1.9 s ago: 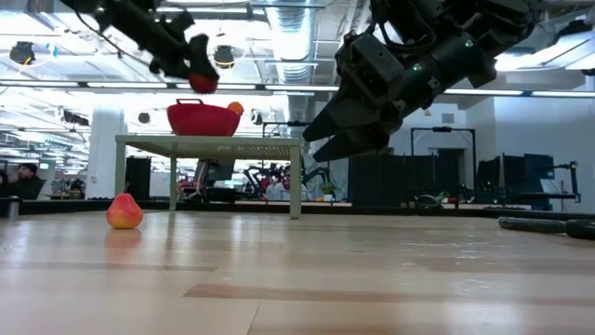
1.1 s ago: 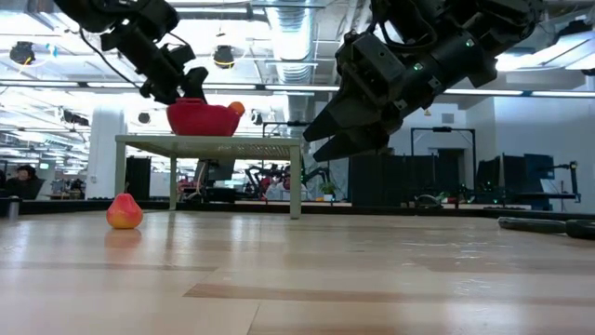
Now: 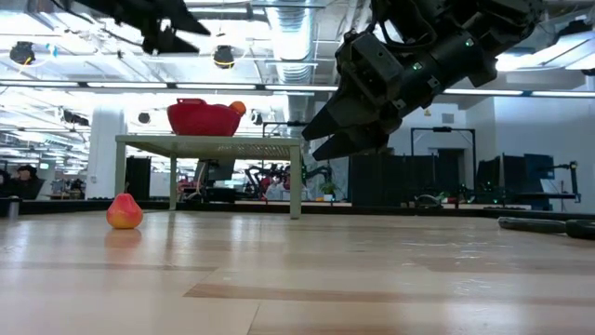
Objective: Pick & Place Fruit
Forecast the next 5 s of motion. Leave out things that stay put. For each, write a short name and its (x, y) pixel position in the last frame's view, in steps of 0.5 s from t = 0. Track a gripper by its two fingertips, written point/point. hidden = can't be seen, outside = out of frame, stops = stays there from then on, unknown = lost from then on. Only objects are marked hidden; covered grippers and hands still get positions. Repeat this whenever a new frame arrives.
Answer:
red-yellow pear: (125, 212) (125, 212) (125, 212) (125, 212) (124, 212) (123, 212) (122, 211) (130, 192) (169, 137) (208, 82) (206, 95)
robot's left gripper: (199, 52)/(211, 37) (167, 92)/(144, 70) (105, 200)/(89, 188) (133, 203)/(119, 194) (136, 203)/(128, 197) (135, 201)/(130, 197) (140, 186)/(140, 185) (160, 147)/(160, 147) outside (215, 65)/(215, 65) (213, 90)/(213, 89)
robot's right gripper: (304, 138)/(314, 159) (297, 126)/(307, 148) (292, 117)/(303, 140) (291, 114)/(301, 138) (291, 114)/(301, 138) (291, 114)/(301, 138) (291, 114)/(301, 138) (290, 112)/(301, 137) (288, 110)/(299, 135) stops

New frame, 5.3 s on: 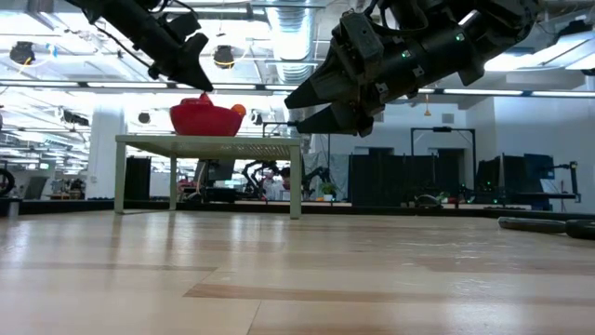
black-handled utensil: (550, 226) (550, 226) (550, 226) (550, 226) (550, 226) (550, 226) (550, 226) (550, 226) (549, 226) (514, 203) (357, 87)
robot's left gripper: (211, 89)/(211, 89) (208, 91)/(211, 90) (204, 21)/(208, 14) (159, 14)/(157, 11) (154, 38)/(154, 38) (153, 47)/(153, 47) (155, 64)/(155, 64) (157, 91)/(157, 91) stops
robot's right gripper: (286, 106)/(297, 131) (286, 106)/(297, 131) (285, 105)/(297, 131) (364, 35)/(356, 56) (435, 25)/(429, 34) (451, 50)/(446, 58) (536, 132)/(536, 132) (550, 198)/(568, 204) (538, 236)/(562, 236) (543, 232)/(551, 232) (339, 74)/(344, 86)

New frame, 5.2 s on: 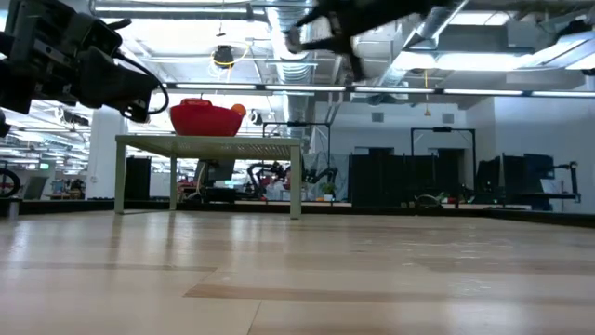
black-handled utensil: (294, 40) (259, 102) (252, 133) (241, 135) stops
robot's left gripper: (157, 86)/(157, 86) (158, 80)/(158, 80) (158, 77)/(158, 77) (159, 76)/(159, 76) (158, 75)/(158, 75) (159, 75)/(159, 75) (159, 73)/(159, 73) stops
robot's right gripper: (286, 40)/(290, 51) (245, 105)/(252, 113) (259, 135)/(266, 141) (258, 132)/(272, 142) (318, 123)/(334, 126) (404, 107)/(406, 112) (485, 74)/(485, 74) outside (511, 28)/(507, 31) (485, 35)/(483, 37) (486, 68)/(484, 70)

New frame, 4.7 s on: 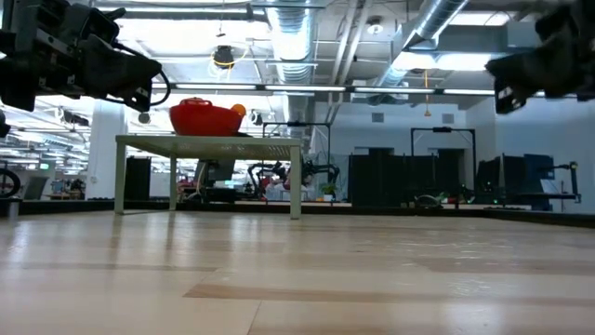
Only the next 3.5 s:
robot's left gripper: (161, 70)/(160, 69) (161, 69)/(160, 68) (161, 68)/(160, 67) (152, 45)/(152, 45) (150, 77)/(150, 76) (150, 76)/(149, 76) (148, 73)/(148, 73) (149, 71)/(148, 70)

